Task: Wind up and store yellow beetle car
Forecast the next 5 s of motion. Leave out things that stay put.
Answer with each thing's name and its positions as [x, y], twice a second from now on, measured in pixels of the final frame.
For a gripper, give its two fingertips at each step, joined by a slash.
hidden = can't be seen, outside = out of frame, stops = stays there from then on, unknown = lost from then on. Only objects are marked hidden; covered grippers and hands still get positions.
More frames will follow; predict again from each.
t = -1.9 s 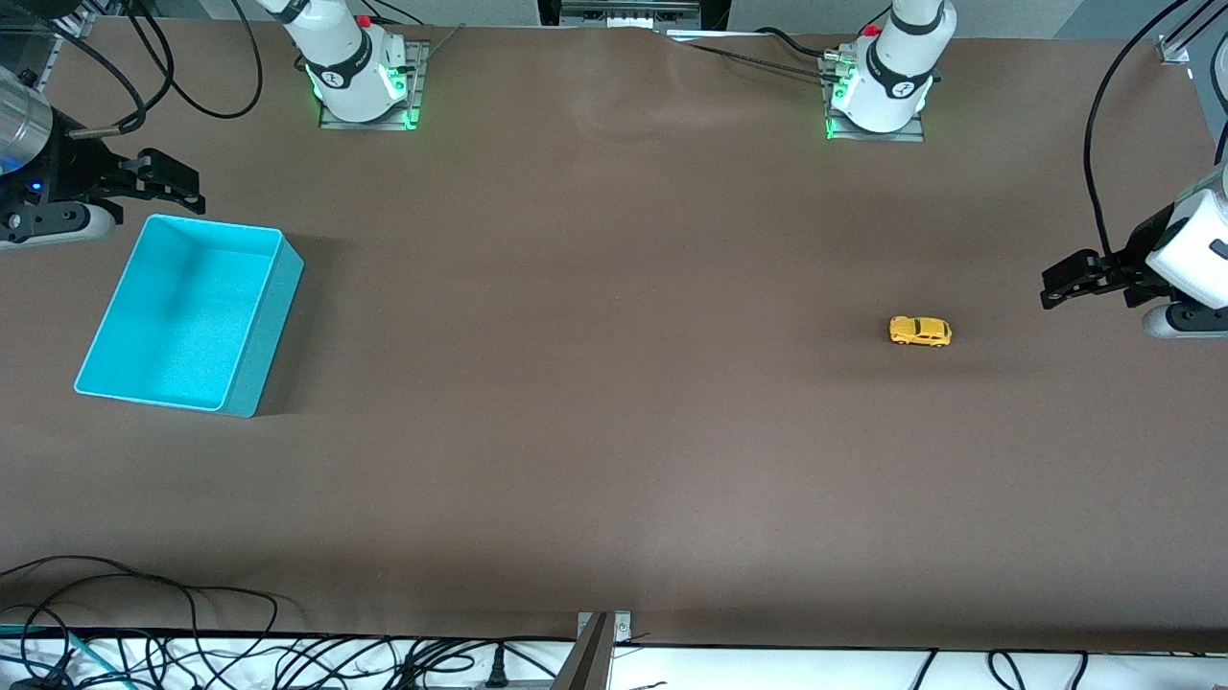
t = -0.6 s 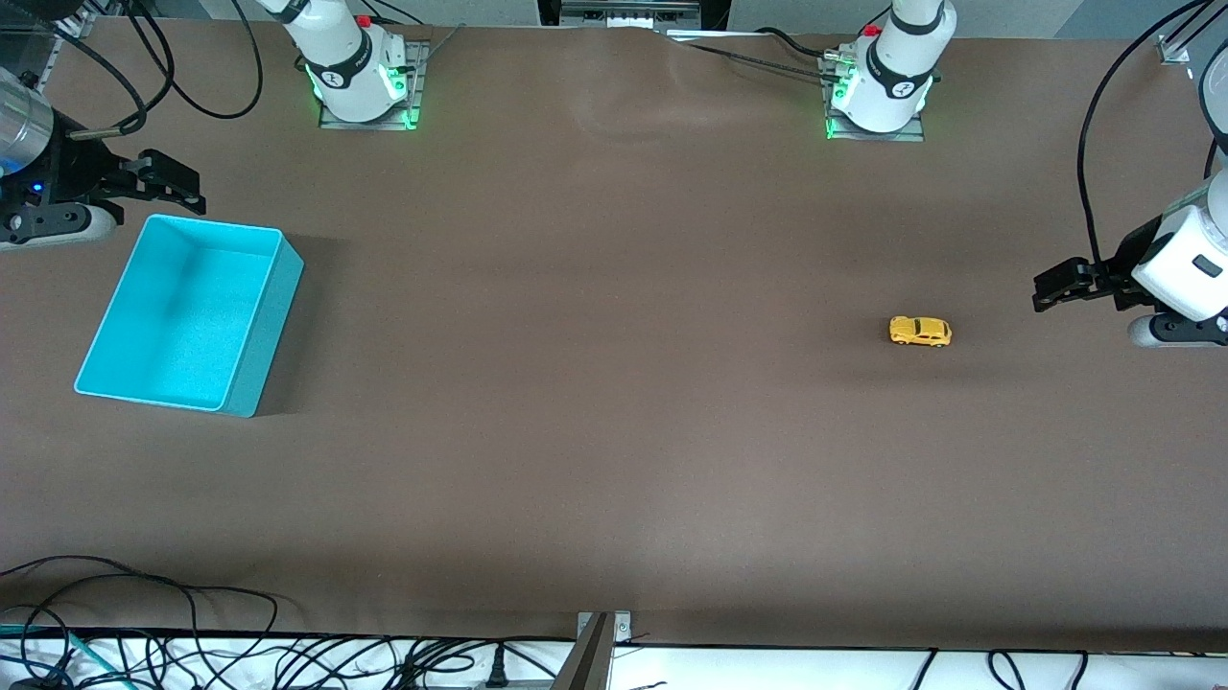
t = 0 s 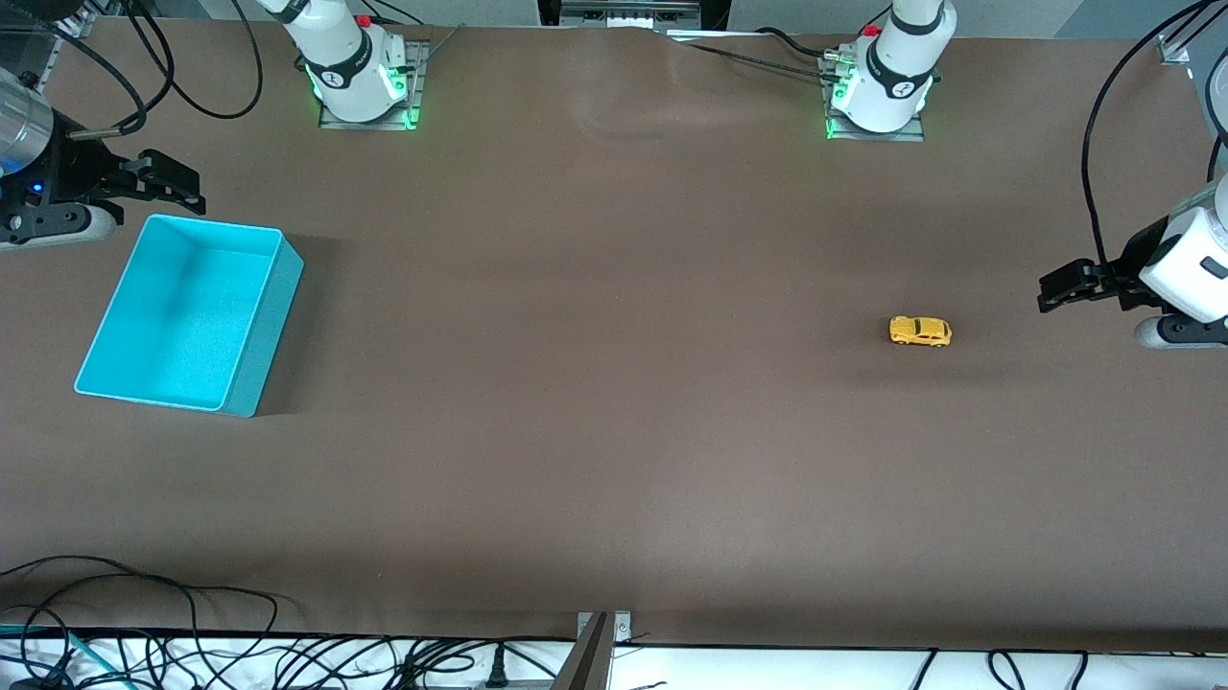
robot's left gripper: [1044, 304]/[1118, 302] [1055, 305]/[1130, 301] [1055, 306]/[1129, 302] [1055, 311]/[1126, 299] [1057, 326]/[1106, 288] [1027, 347]/[1049, 289] [995, 356]/[1005, 300] [970, 359]/[972, 306] [958, 361]/[956, 310] [941, 357]/[936, 309] [926, 353]/[923, 305]

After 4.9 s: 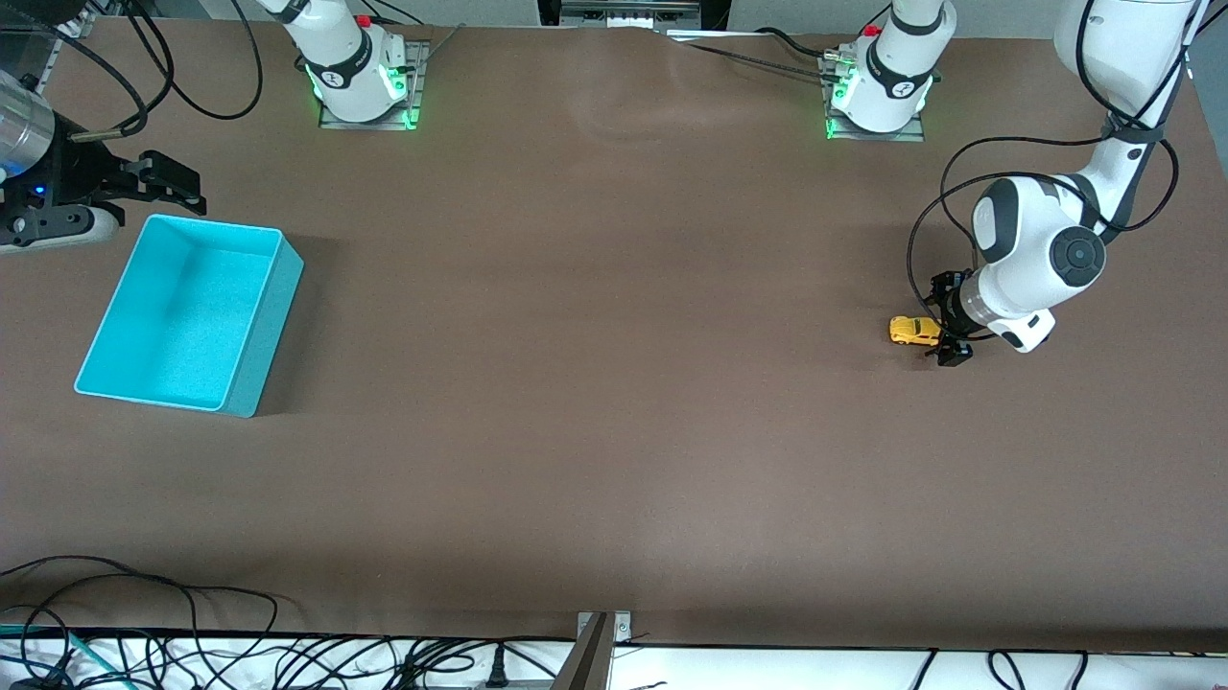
yellow beetle toy car: [919, 332] [897, 330] [876, 328] [854, 326] [863, 328] [914, 333] [951, 335] [964, 335] [898, 333] [816, 329] [641, 323]
robot's left gripper: [928, 354]/[924, 306] [919, 346]/[916, 306] [914, 342]/[911, 320] [854, 337]/[852, 315] [859, 337]/[857, 315] [912, 345]/[910, 323] [956, 346]/[953, 324] [966, 346]/[963, 324] [967, 347]/[964, 324] [980, 362]/[973, 317] [985, 367]/[978, 321]

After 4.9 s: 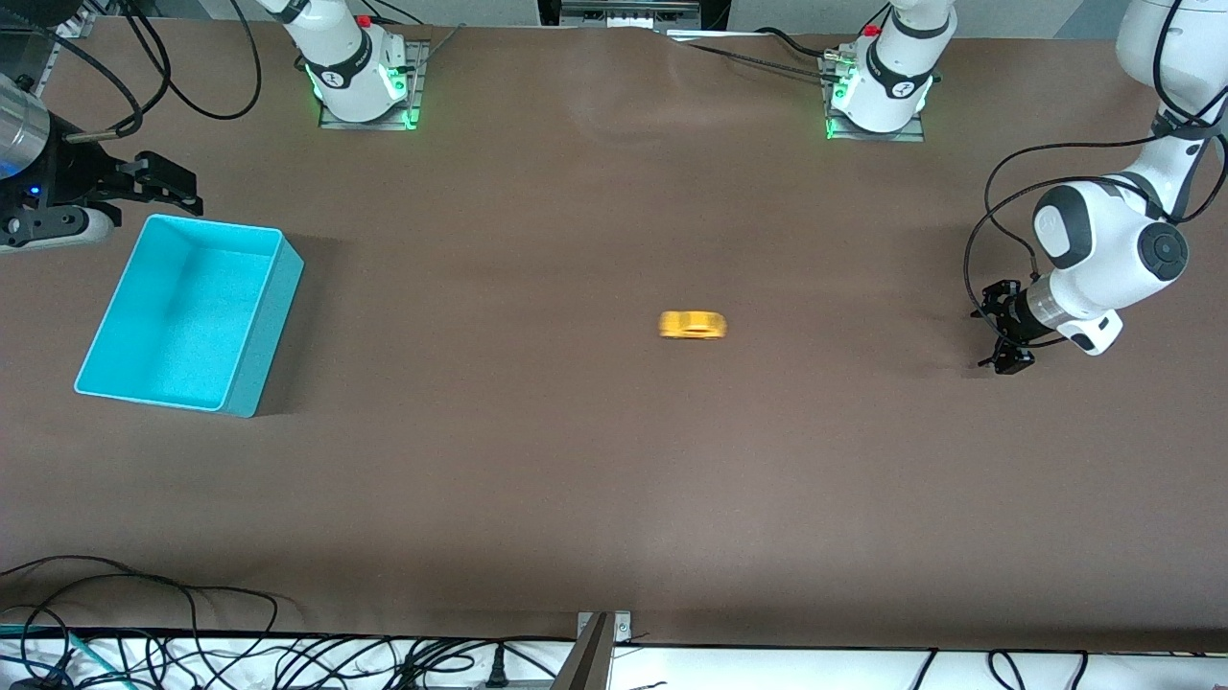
yellow beetle toy car: [693, 324] [389, 319] [340, 323] stops
robot's left gripper: [982, 365]/[975, 319] [1004, 381]/[1000, 331] [1029, 385]/[1041, 332] [1003, 383]/[1043, 340] [1008, 376]/[1069, 348] [1025, 344]/[1095, 319] [1060, 350]/[1129, 322] [1047, 353]/[1114, 327] stops
robot's right gripper: [122, 218]/[196, 208] [122, 218]/[196, 208] [122, 218]/[196, 208] [130, 225]/[202, 215] [176, 254]/[241, 242] [220, 276]/[283, 260] [236, 307]/[290, 277] [261, 326]/[302, 286] [292, 335]/[319, 289] [311, 341]/[329, 295] [314, 344]/[331, 299]

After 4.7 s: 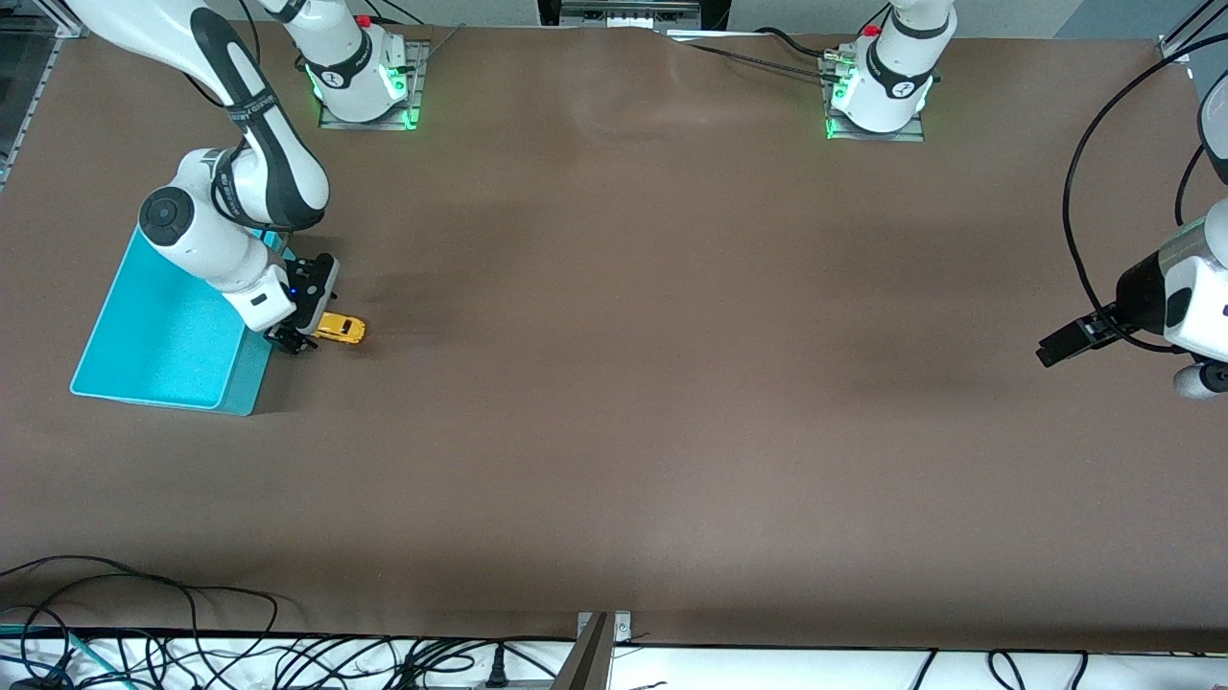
yellow beetle toy car: [334, 326] [334, 326] [334, 326] [336, 324] [323, 304] [294, 288] [245, 276] [197, 265] [198, 271] [209, 281] [212, 287]
robot's right gripper: [310, 344]/[328, 298] [317, 344]/[334, 299] [325, 339]/[336, 308] [329, 334]/[336, 313] [319, 316]/[326, 293] [285, 300]/[287, 276] [231, 285]/[227, 262] [189, 276]/[181, 254] [205, 285]/[194, 268] [208, 290]/[198, 273] [208, 296]/[187, 263]

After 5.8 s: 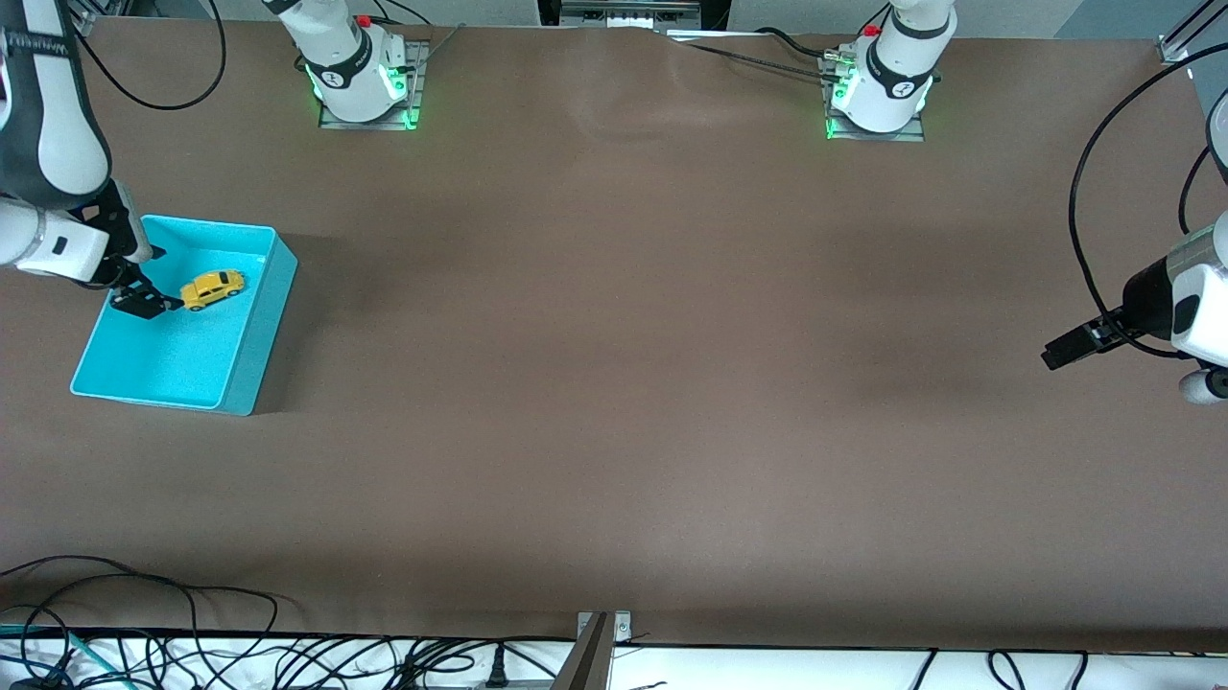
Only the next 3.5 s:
robot's right gripper: [178, 302]/[161, 256] [158, 287]/[153, 231] [150, 287]/[183, 228] [149, 274]/[215, 238] [153, 254]/[224, 239] [145, 254]/[218, 242] [140, 251]/[214, 240] [141, 241]/[214, 230]

